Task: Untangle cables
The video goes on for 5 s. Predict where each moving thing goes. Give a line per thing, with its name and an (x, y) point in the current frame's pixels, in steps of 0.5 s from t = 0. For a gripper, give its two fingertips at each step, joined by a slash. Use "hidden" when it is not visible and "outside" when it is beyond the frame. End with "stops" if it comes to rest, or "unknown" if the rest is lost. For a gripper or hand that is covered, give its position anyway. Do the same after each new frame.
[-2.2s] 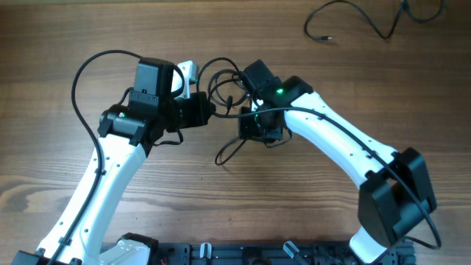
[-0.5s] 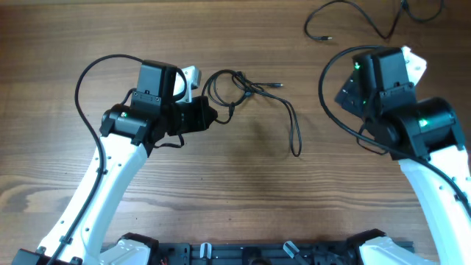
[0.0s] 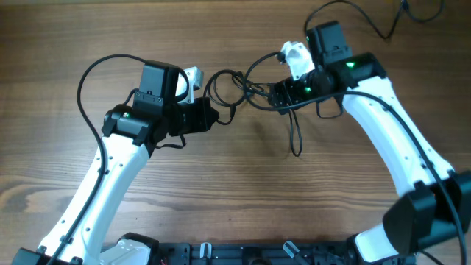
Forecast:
long black cable with wide plug: (258, 103) (258, 103) (258, 103) (258, 103) (264, 104) (281, 105) (298, 106) (302, 118) (302, 131) (297, 134) (297, 134)
robot's left gripper: (217, 115)/(217, 115) (218, 116)/(218, 116) (218, 116)/(218, 116) (218, 115)/(218, 115) (218, 115)/(218, 115) (218, 115)/(218, 115) (215, 132)/(215, 132) (231, 123)/(231, 123) (217, 142)/(217, 141) (215, 138)/(216, 138) (215, 138)/(216, 138)
robot's right gripper: (270, 101)/(297, 87) (264, 106)/(280, 88) (264, 105)/(277, 90) (264, 103)/(276, 90) (270, 95)/(271, 95) (300, 50)/(301, 50) outside outside outside (346, 107)/(374, 124) (306, 145)/(341, 147)

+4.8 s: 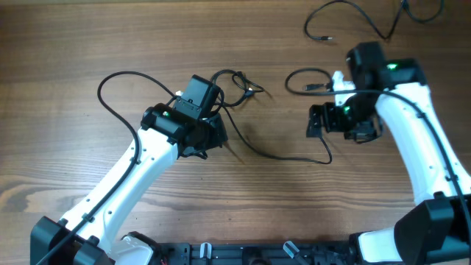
long black cable with wide plug: (297, 134) (297, 134) (297, 132) (313, 114) (356, 76) (370, 59) (379, 74) (386, 82) (385, 75) (387, 70) (391, 70)
robot's left gripper: (215, 138)/(216, 138) (215, 138)/(216, 138) (215, 138)/(216, 138) (207, 141)/(224, 134) (207, 141)/(224, 134) (208, 139)/(225, 133) (209, 137)/(226, 131) (210, 136)/(227, 129) stops
robot's right gripper: (309, 134)/(345, 136) (317, 145)/(328, 147) (319, 149)/(324, 150) (370, 80)/(371, 80) (443, 17)/(443, 17) outside (463, 35)/outside (406, 73)/(434, 99) (366, 72)/(373, 79) (375, 45)/(394, 72) (371, 71)/(398, 97)

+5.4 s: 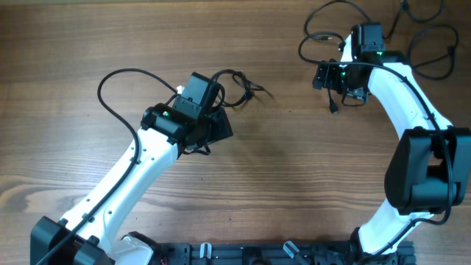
shorter black cable with small plugs: (233, 88) (233, 88) (233, 88) (233, 88) (233, 88) (232, 87) (234, 84) (233, 89) (244, 89) (280, 106) (326, 114)
robot's left gripper: (211, 133)/(229, 126) (211, 133)/(229, 126) (211, 133)/(229, 126) (191, 134)/(223, 117) (162, 133)/(193, 113) (162, 134)/(192, 113) (162, 133)/(192, 113) (186, 125)/(216, 111) (184, 131)/(212, 117) (171, 127)/(195, 116) (170, 129)/(187, 121)
robot's right gripper: (316, 81)/(343, 88) (321, 75)/(322, 75) (304, 51)/(333, 64) (263, 81)/(291, 89) (234, 78)/(262, 92) (241, 91)/(263, 74) (244, 84)/(244, 84) (236, 65)/(236, 65) (252, 52)/(253, 52) (372, 70)/(373, 70) (415, 91)/(415, 91)

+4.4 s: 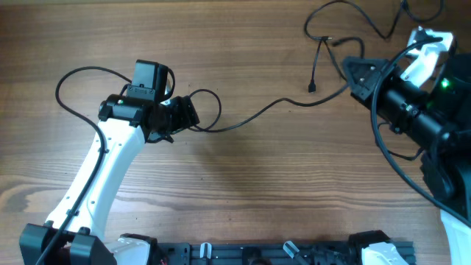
shorter black cable with small plugs: (271, 105) (317, 112) (363, 120) (334, 132) (287, 144) (249, 154) (251, 154) (261, 147) (320, 128) (337, 127) (394, 141)
robot's left gripper: (171, 127)/(196, 116) (173, 127)/(191, 118) (167, 128)/(180, 122) (176, 128)/(195, 117) (175, 128)/(197, 116) (188, 130)/(211, 119) (209, 147)/(230, 137) (223, 147)/(223, 147) (202, 140)/(202, 139) (197, 148)/(221, 136) (195, 147)/(226, 131)
robot's right gripper: (346, 61)/(346, 61) (408, 88)/(408, 89) (446, 99)/(447, 100) (318, 88)/(318, 88) (234, 126)/(234, 126) (278, 107)/(280, 107) (287, 102)/(289, 102) (318, 94)/(318, 94) (448, 89)/(449, 90) (456, 93)/(457, 93) outside

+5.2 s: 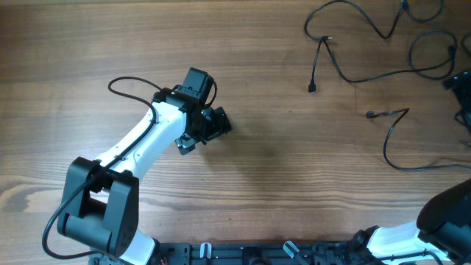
shorter black cable with small plugs: (418, 147) (412, 138) (390, 130) (397, 129) (405, 127) (412, 125) (412, 120) (409, 112) (406, 103) stops
robot's right gripper: (447, 86)/(468, 120) (374, 104)/(374, 104) (324, 108)/(352, 122) (437, 116)/(457, 150) (438, 131)/(443, 141) outside (424, 103)/(440, 139) (391, 123)/(399, 157) (372, 110)/(373, 120) (356, 88)/(364, 113) (361, 122)/(388, 146)

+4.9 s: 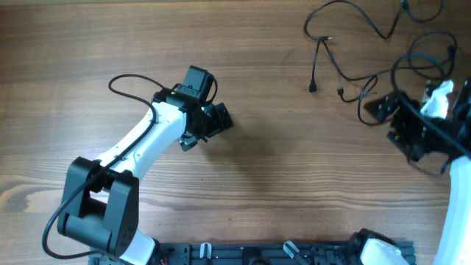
robot's right gripper: (366, 107)/(388, 133) (358, 144)/(382, 171) (369, 146)/(394, 177) (376, 148)/(410, 174) (351, 141)/(393, 147) (332, 149)/(370, 141) (328, 142)/(369, 129) (327, 140)/(365, 132) (335, 137)/(376, 133) stops

